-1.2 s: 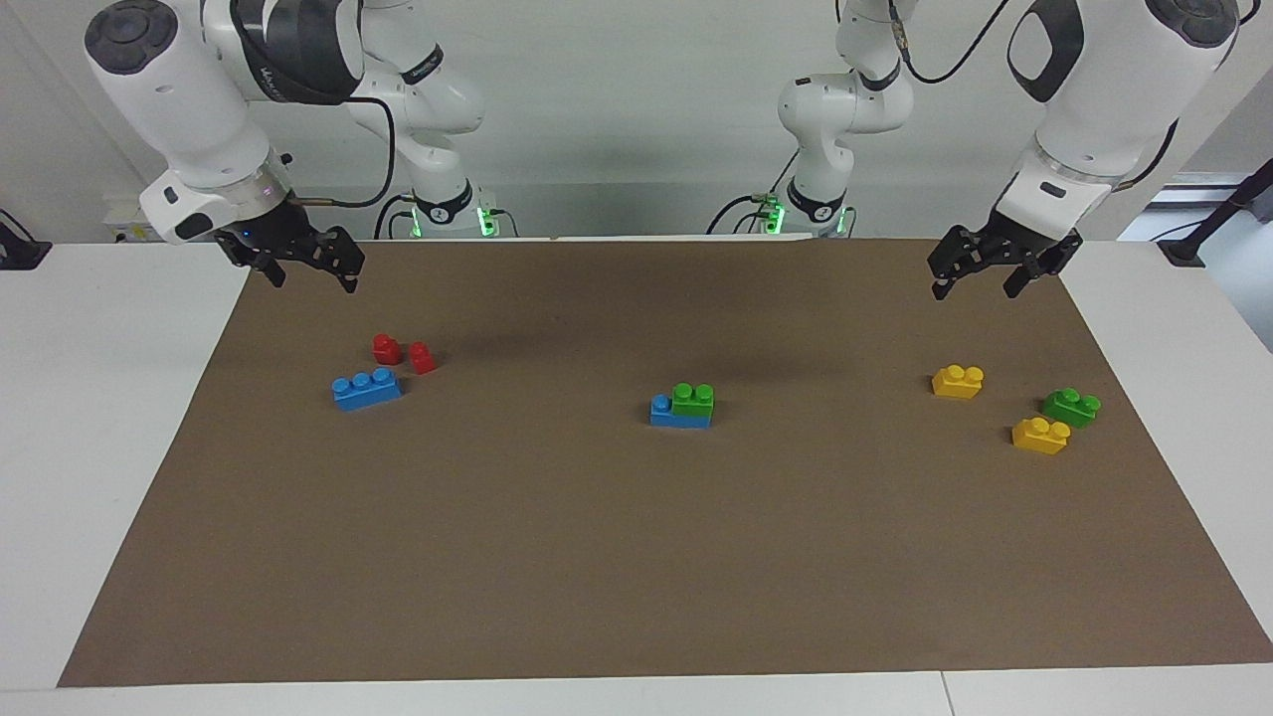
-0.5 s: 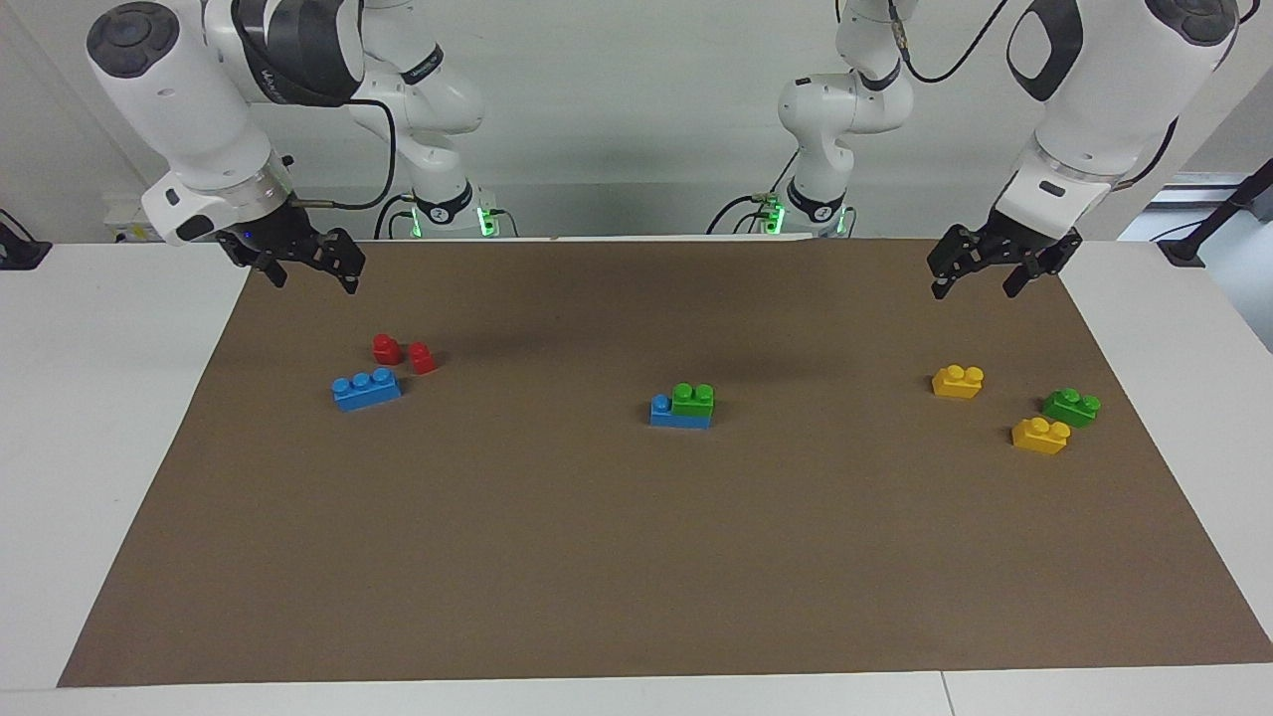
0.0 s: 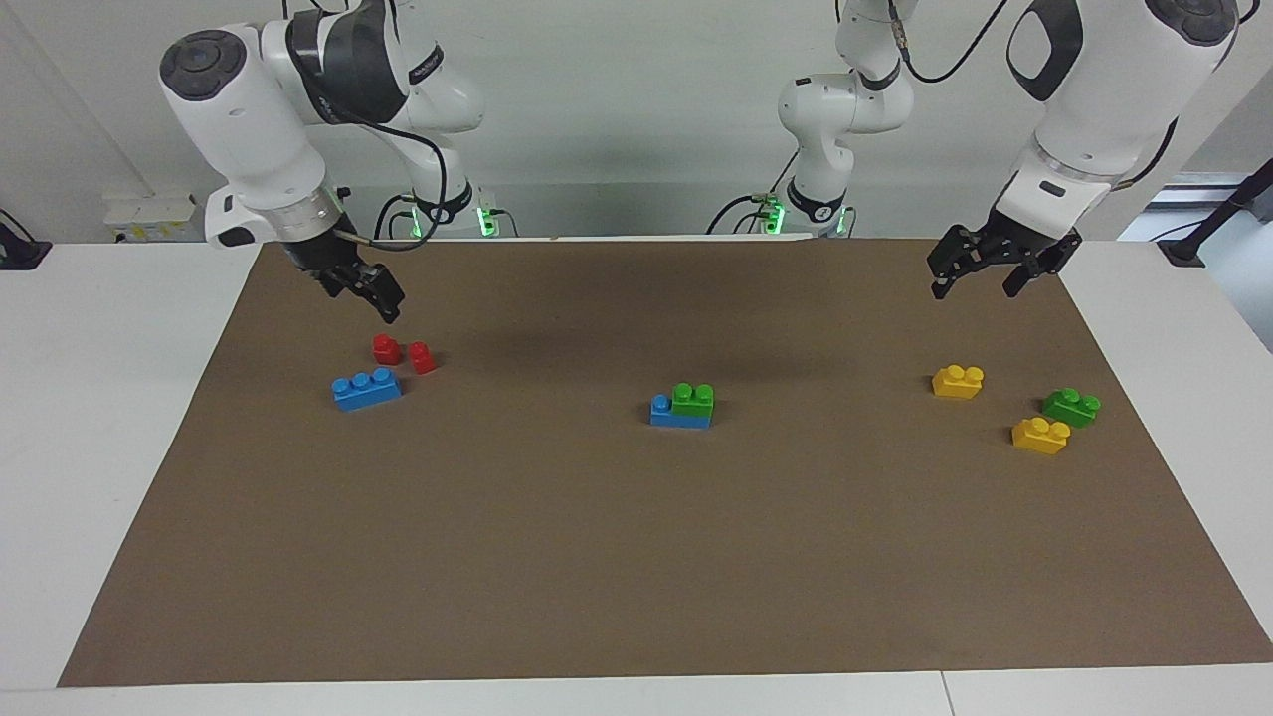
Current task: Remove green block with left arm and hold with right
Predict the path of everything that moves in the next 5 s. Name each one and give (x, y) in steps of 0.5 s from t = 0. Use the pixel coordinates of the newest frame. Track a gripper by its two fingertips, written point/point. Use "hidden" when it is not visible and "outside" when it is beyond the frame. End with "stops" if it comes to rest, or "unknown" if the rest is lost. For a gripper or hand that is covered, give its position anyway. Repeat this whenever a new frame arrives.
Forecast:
green block: (692, 400) (692, 400) (692, 400) (692, 400) (692, 400) (692, 400) (692, 400) (692, 402) (692, 404) (694, 404) (746, 399)
robot's left gripper: (943, 293)/(1009, 290) (894, 304)/(938, 275) (811, 318)/(824, 276) (755, 326)/(751, 283) (721, 362)/(711, 319) (708, 384)/(696, 340) (706, 400)/(692, 356) (709, 413)/(694, 369) (707, 417)/(694, 378) (707, 416)/(703, 400) (722, 407)/(717, 391)
robot's right gripper: (355, 296)/(402, 322) (480, 324)/(499, 366) (558, 345)/(559, 394) (608, 370)/(606, 419) (641, 385)/(639, 432) (652, 394)/(650, 439) (663, 396)/(661, 437) (668, 411)/(667, 427) (668, 411)/(667, 427) (671, 411)/(670, 427) (679, 410)/(678, 426)

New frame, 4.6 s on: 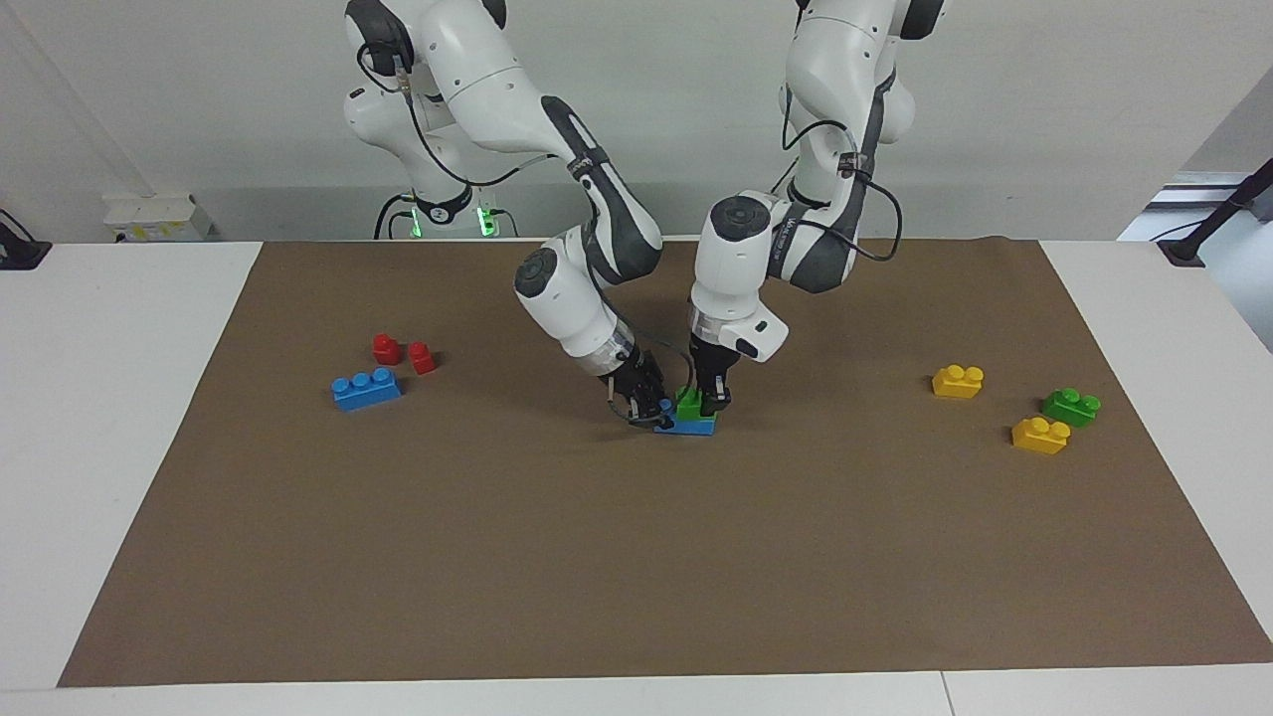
green block: (694, 404) (754, 398) (821, 395) (893, 402) (933, 417) (943, 439) (950, 449) stops
long blue block: (682, 420) (682, 421) (645, 429) (523, 444) (443, 434) (424, 425) stops
robot's left gripper: (707, 416)/(703, 400) (734, 406)/(728, 389) (835, 406)/(828, 388) (918, 413)/(915, 395) (954, 433)/(956, 417) (953, 457)/(958, 442) (964, 465)/(970, 450) (961, 478)/(975, 445) (962, 459)/(993, 427) (971, 389)/(1021, 369) (976, 332)/(1036, 318)
robot's right gripper: (671, 411)/(670, 427) (677, 410)/(676, 426) (650, 424)/(649, 441) (483, 439)/(482, 458) (426, 431)/(425, 449) (403, 421)/(401, 439) (407, 419)/(407, 436) (404, 408)/(402, 446) (386, 387)/(382, 434) (335, 338)/(370, 364) (279, 294)/(339, 302)

